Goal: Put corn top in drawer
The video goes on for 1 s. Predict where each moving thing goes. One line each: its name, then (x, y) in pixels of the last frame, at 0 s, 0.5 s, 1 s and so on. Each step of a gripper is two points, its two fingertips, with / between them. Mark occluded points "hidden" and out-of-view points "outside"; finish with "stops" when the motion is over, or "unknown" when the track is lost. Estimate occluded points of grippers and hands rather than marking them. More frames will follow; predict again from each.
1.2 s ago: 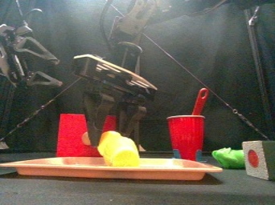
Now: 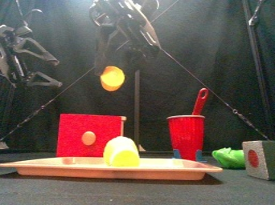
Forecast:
yellow toy corn top: (112, 78) (98, 85) hidden
right gripper: (98, 74)/(125, 80) (85, 89)/(107, 95) (80, 105)/(102, 116)

